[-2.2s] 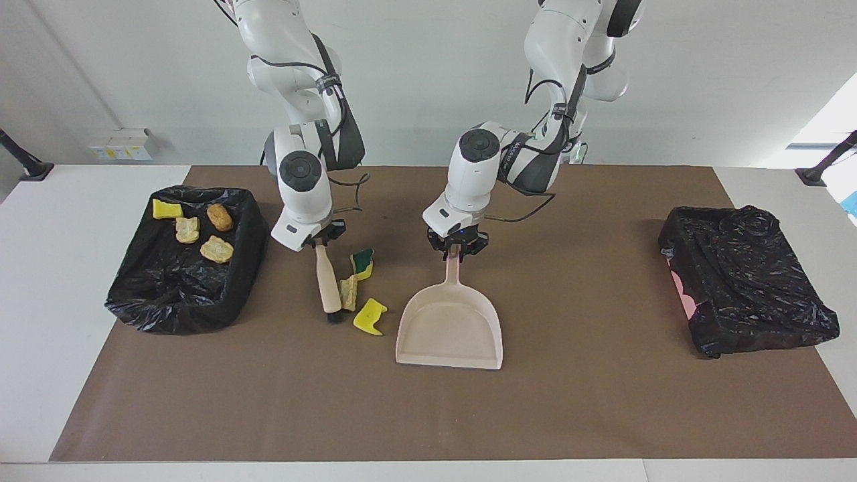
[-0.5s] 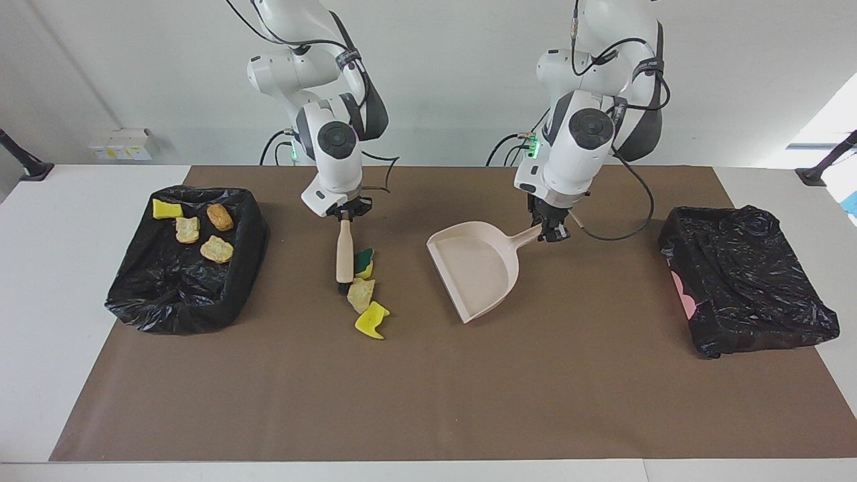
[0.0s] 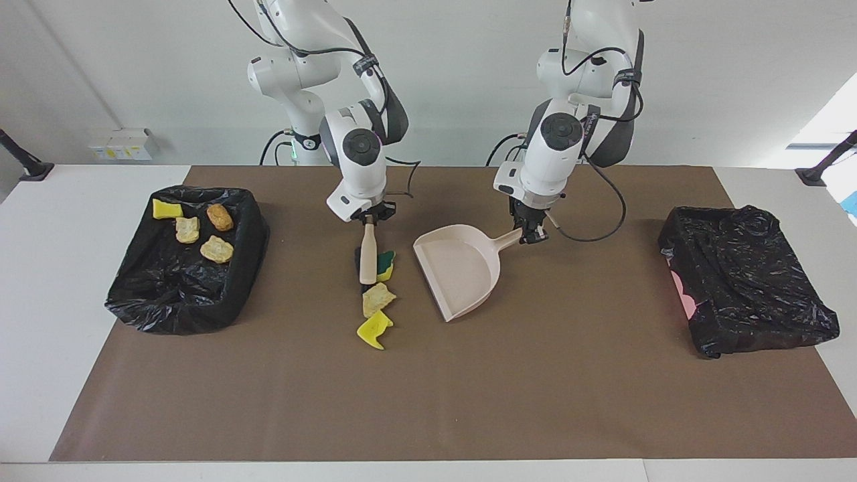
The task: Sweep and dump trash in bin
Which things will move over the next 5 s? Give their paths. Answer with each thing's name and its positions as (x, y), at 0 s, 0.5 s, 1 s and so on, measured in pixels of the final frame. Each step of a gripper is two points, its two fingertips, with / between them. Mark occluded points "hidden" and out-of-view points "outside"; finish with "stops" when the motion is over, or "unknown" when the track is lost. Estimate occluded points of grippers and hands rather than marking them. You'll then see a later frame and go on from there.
beige dustpan: (461, 269) (457, 272) (458, 274) (459, 276) (459, 278) (459, 278) (459, 278) (459, 279) (467, 282) (508, 289) (591, 282)
beige hand brush with black bristles: (368, 253) (406, 243) (428, 240) (378, 269) (341, 303) (372, 310) (409, 279) (413, 262) (371, 246) (367, 221) (413, 211)
green and yellow sponge piece: (384, 265) (423, 258) (461, 254) (473, 266) (474, 268) (474, 268) (474, 268) (475, 267) (482, 271) (519, 275) (594, 267)
tan bread-like chunk: (378, 299) (382, 299) (382, 299) (382, 299) (382, 298) (392, 291) (432, 265) (450, 256) (456, 262) (488, 272) (564, 268)
yellow sponge scrap: (374, 328) (374, 328) (374, 328) (374, 328) (377, 327) (397, 316) (435, 288) (449, 279) (454, 287) (496, 299) (579, 296)
robot's left gripper: (517, 233)/(522, 243) (512, 234)/(518, 244) (513, 235)/(519, 244) (513, 235)/(520, 244) (512, 236)/(519, 245) (512, 236)/(519, 245) (512, 236)/(519, 245) (512, 237)/(519, 246) (512, 237)/(520, 246) (542, 231)/(553, 239) (611, 217)/(624, 223)
robot's right gripper: (367, 223)/(376, 223) (397, 215)/(406, 213) (421, 203)/(429, 200) (365, 233)/(374, 231) (321, 272)/(331, 270) (355, 270)/(364, 267) (398, 240)/(407, 237) (397, 225)/(406, 222) (351, 205)/(362, 203) (350, 176)/(361, 174) (399, 172)/(409, 170)

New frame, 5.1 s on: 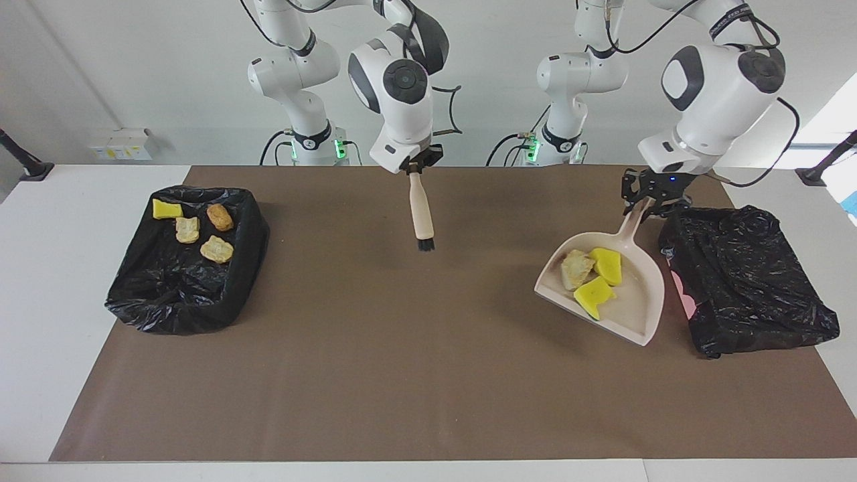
beige dustpan: (605, 281) (685, 262) (759, 244) (793, 241) (803, 238) (826, 240) (803, 253) (767, 264) (687, 271) (564, 282) (480, 295)
beige hand brush with black bristles: (420, 209) (445, 206) (463, 204) stops
green and yellow sponge piece: (607, 265) (685, 247) (758, 230) (786, 229) (767, 232) (767, 241) (740, 262) (718, 278) hidden (718, 278) (718, 278)
tan bread-like chunk: (577, 268) (652, 249) (720, 233) (740, 233) (721, 237) (715, 236) (715, 236) (715, 236) hidden (715, 236) (715, 236)
yellow sponge scrap: (593, 296) (672, 275) (743, 255) (760, 254) (738, 260) (744, 261) hidden hidden hidden (746, 261) (746, 261)
robot's left gripper: (626, 214)/(639, 221) (710, 201)/(723, 207) (786, 180)/(802, 185) (840, 174)/(856, 180) outside outside outside (846, 193)/outside (736, 202)/(753, 208) (568, 209)/(583, 213) (468, 237)/(480, 240)
robot's right gripper: (408, 172)/(418, 171) (444, 172)/(453, 172) (456, 176)/(465, 176) (455, 176)/(465, 175) (446, 168)/(477, 167) (423, 172)/(460, 169) (383, 184)/(424, 177) (310, 196)/(354, 191) (247, 202)/(293, 202) (200, 197)/(245, 200) (191, 179)/(236, 183)

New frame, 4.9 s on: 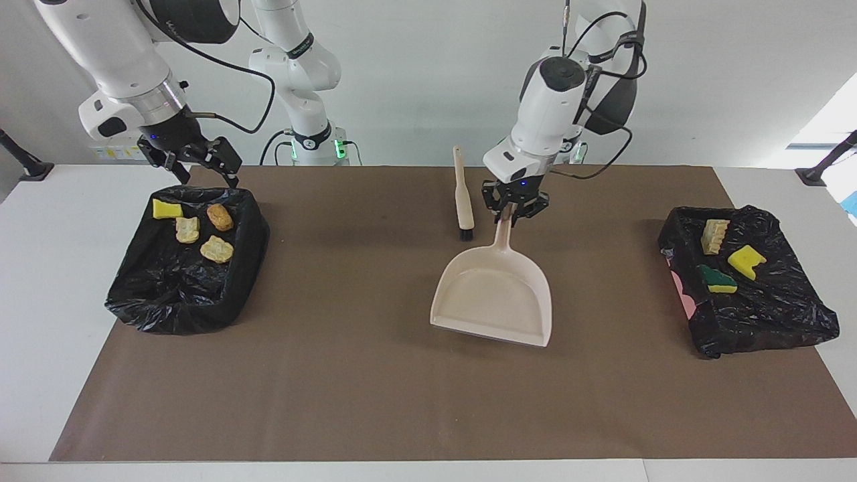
beige dustpan: (493, 289) (450, 311) stops
robot's left gripper: (492, 224)/(505, 227) (451, 249)/(464, 252) (445, 247)/(457, 249) (446, 248)/(458, 250) (446, 249)/(465, 252) (484, 259)/(520, 259) (554, 251)/(591, 249) (619, 241)/(657, 241) (656, 224)/(698, 224) (672, 183)/(719, 184) (666, 158)/(714, 160)

